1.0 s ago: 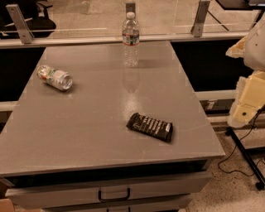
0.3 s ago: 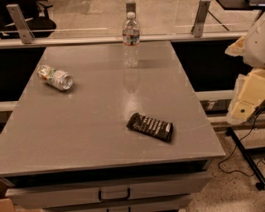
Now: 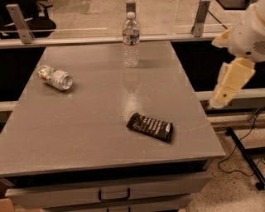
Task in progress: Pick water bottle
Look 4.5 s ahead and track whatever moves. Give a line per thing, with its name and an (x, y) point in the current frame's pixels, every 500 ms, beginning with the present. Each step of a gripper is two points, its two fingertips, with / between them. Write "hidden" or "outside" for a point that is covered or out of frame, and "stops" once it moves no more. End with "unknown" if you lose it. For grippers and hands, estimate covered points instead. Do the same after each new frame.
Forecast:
clear plastic water bottle: (131, 40) (131, 40) (131, 40) (131, 40) (131, 40) (131, 40) (131, 40) (130, 40) (128, 41) (125, 36)
robot gripper: (215, 105)/(213, 43) (189, 78)/(194, 23) (176, 62)/(187, 10) (163, 63)/(179, 17) (147, 64)/(168, 26) (134, 60)/(156, 29) (124, 55)/(146, 32) (120, 51)/(135, 36) (120, 47)/(125, 40) (118, 42)/(122, 36)

